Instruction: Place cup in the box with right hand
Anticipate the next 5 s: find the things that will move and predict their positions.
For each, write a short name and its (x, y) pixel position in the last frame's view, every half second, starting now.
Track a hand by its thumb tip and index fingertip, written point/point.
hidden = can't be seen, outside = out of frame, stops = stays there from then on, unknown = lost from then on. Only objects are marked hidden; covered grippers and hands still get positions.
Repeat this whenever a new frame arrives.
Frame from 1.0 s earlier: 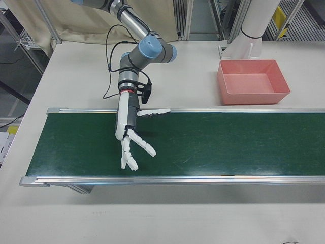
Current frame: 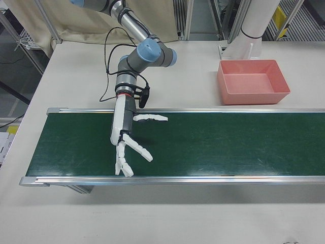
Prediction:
blue plastic cup: hidden hidden hidden hidden (324, 142) (314, 139) (295, 136) (268, 136) (240, 135) (215, 135) (197, 135)
white five-fingered robot hand: (167, 119)/(151, 160) (170, 120)/(155, 160) (173, 121)/(159, 159) (176, 121)/(162, 159) (177, 118)/(164, 159) (177, 120)/(165, 160) (178, 122)/(166, 160) (180, 120)/(168, 159) (183, 118)/(171, 159) (185, 117)/(174, 158) (185, 118)/(175, 155)

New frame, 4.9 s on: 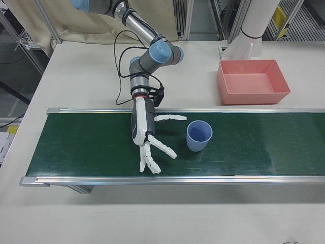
blue plastic cup: (199, 136) (185, 128) (170, 120) (183, 103) (224, 74) (255, 55) (266, 53) (268, 53) (264, 60) (251, 75) (239, 90)
white five-fingered robot hand: (186, 118)/(176, 157) (178, 113)/(174, 145) (170, 108)/(172, 133) (185, 93)/(192, 112) (225, 68)/(236, 82) (254, 51)/(267, 61) (266, 47)/(277, 58) (269, 45)/(280, 62) (262, 49)/(271, 72) (241, 62)/(247, 89) (220, 76)/(223, 106)

